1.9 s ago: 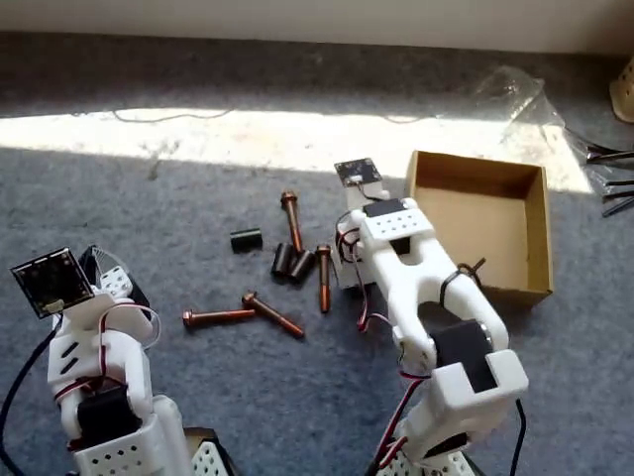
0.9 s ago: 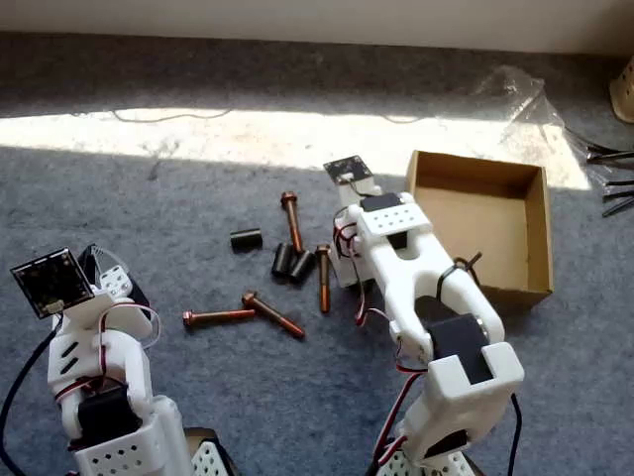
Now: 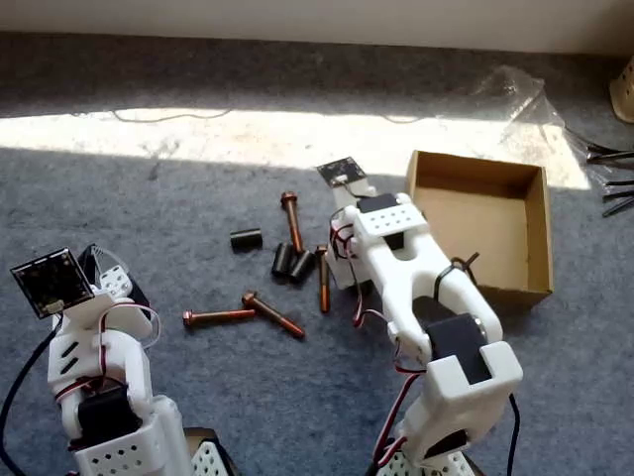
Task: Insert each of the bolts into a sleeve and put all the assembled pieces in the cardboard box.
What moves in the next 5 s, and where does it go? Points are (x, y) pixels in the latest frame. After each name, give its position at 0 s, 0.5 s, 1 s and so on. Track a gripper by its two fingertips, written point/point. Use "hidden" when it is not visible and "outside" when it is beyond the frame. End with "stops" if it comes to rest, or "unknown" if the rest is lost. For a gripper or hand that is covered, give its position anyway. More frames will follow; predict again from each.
black sleeve: hidden hidden hidden hidden hidden (369, 260) (370, 270) (370, 271) stops
left gripper: (89, 249)/(95, 247) (89, 249)/(95, 247) (89, 249)/(95, 247) (100, 247)/(106, 245) (111, 246)/(117, 244) (132, 244)/(138, 242) (156, 244)/(163, 243) (167, 249)/(177, 248) (178, 253)/(197, 251) (185, 256)/(212, 254) (185, 260)/(215, 255)
right gripper: (358, 289)/(382, 281) (358, 289)/(380, 281) (359, 288)/(381, 281) (358, 276)/(381, 269) (358, 265)/(381, 257) (357, 263)/(381, 255) (357, 270)/(382, 264) stops

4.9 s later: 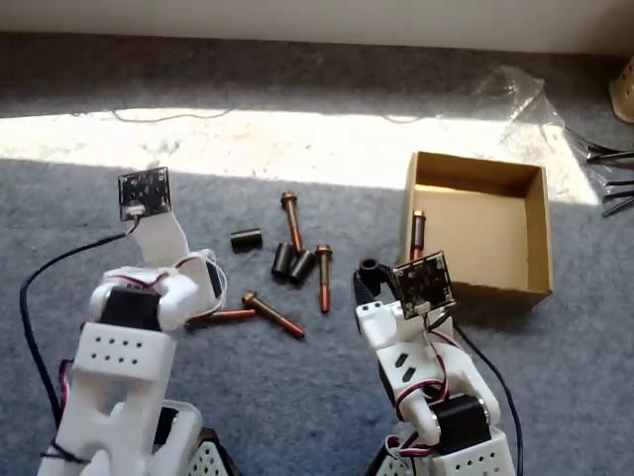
copper bolt: (273, 314) (273, 314) (273, 314) (273, 314) (273, 314) (272, 314) (272, 314) (272, 314) (271, 314) (266, 311) (262, 308)
left gripper: (178, 259)/(208, 254) (213, 267)/(245, 260) (220, 270)/(252, 259) (237, 283)/(267, 270) (239, 294)/(266, 277) (239, 302)/(263, 282) (235, 301)/(258, 280) (239, 304)/(263, 284) (246, 310)/(268, 292) (243, 305)/(259, 291) (240, 302)/(253, 289)

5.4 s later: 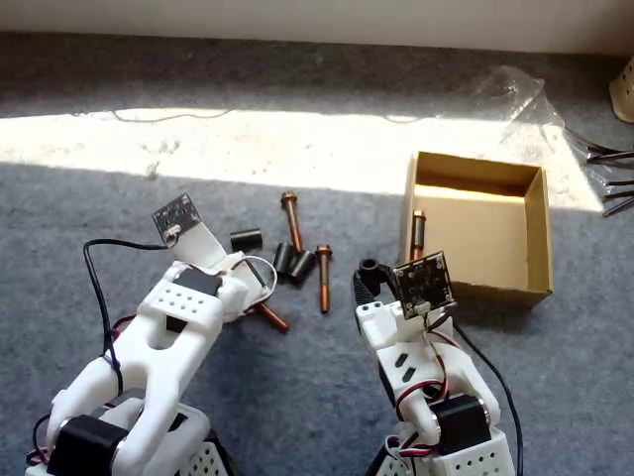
black sleeve: (369, 275) (369, 275) (369, 275) (369, 275) (369, 275) (369, 275) (369, 278) (360, 275) (319, 268) (297, 262) (301, 255)
copper bolt: (261, 307) (259, 303) (258, 299) (256, 296) (248, 294) (234, 290) (231, 288) hidden hidden (210, 209) (206, 184)
left gripper: (239, 300)/(252, 288) (238, 294)/(251, 282) (237, 287)/(251, 277) (235, 282)/(250, 273) (232, 277)/(247, 272) (230, 268)/(247, 272) (234, 266)/(249, 273) (222, 232)/(238, 239) (212, 215)/(229, 222) (203, 195)/(225, 201) (196, 167)/(222, 170)
right gripper: (357, 274)/(381, 268) (357, 274)/(381, 268) (357, 274)/(381, 268) (357, 274)/(381, 268) (357, 274)/(381, 268) (356, 274)/(381, 268) (356, 277)/(380, 270) (347, 275)/(372, 267) (306, 270)/(330, 258) (285, 265)/(309, 252) (288, 258)/(314, 245)

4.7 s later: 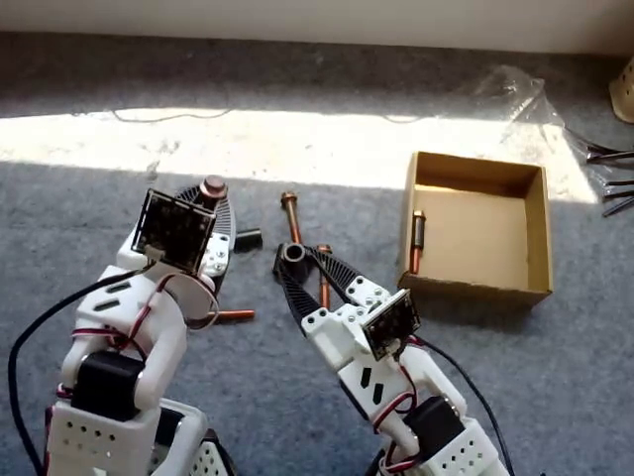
black sleeve: (294, 259) (306, 252) (306, 252) (306, 252) (306, 252) (306, 252) hidden hidden hidden hidden (306, 252)
copper bolt: (208, 202) (204, 172) (237, 173) (268, 179) (286, 191) (293, 201) (299, 209) (303, 215) (305, 223) (306, 235) (306, 249)
left gripper: (199, 187)/(224, 192) (193, 153)/(220, 156) (227, 155)/(255, 158) (257, 161)/(286, 165) (275, 172)/(304, 178) (282, 183)/(310, 188) (288, 191)/(316, 196) (291, 196)/(319, 201) (294, 205)/(321, 211) (295, 221)/(320, 226) (298, 219)/(331, 230)
right gripper: (281, 262)/(307, 249) (293, 255)/(318, 243) stops

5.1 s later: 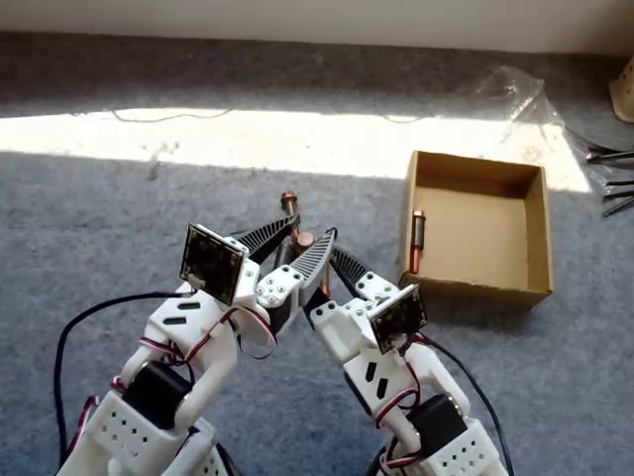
black sleeve: (306, 252) (306, 253) (343, 237) (415, 241) (432, 238) (452, 229) hidden hidden hidden hidden hidden
copper bolt: (306, 252) (306, 254) (343, 240) (415, 245) (432, 244) (452, 237) (454, 237) (446, 237) hidden hidden hidden
left gripper: (298, 217)/(334, 230) (243, 187)/(282, 195) (173, 193)/(215, 191) (153, 226)/(160, 225) (144, 241)/(150, 239) (144, 247)/(150, 245) (145, 248)/(151, 246) (145, 248)/(151, 246) (145, 248)/(151, 246) (145, 252)/(151, 250) (139, 259)/(145, 257)
right gripper: (293, 255)/(318, 243) (293, 255)/(319, 243) (330, 237)/(357, 229) (401, 239)/(427, 237) (419, 238)/(444, 236) (440, 229)/(464, 229) (442, 227)/(466, 227) (434, 227)/(460, 226) (427, 216)/(458, 213) (396, 199)/(429, 192) (330, 203)/(361, 190)

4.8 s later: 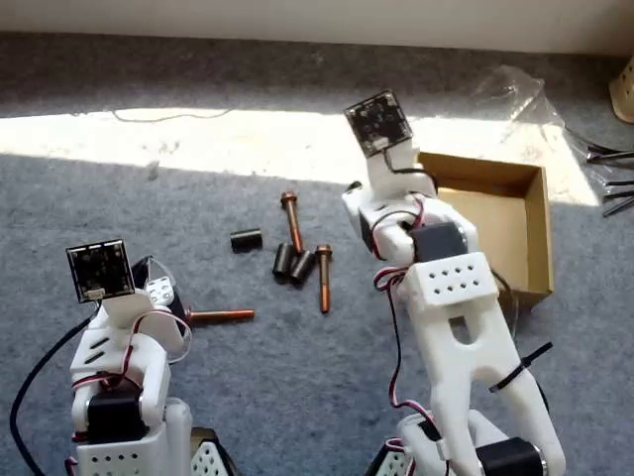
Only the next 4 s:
left gripper: (146, 259)/(152, 257) (130, 260)/(136, 258) (119, 258)/(125, 256) stops
right gripper: (354, 185)/(385, 175) (295, 229)/(324, 212) (298, 250)/(328, 240) (299, 252)/(330, 254) (296, 256)/(327, 259) (293, 260)/(323, 265) (290, 264)/(320, 271) (285, 265)/(314, 272) (280, 267)/(308, 274)

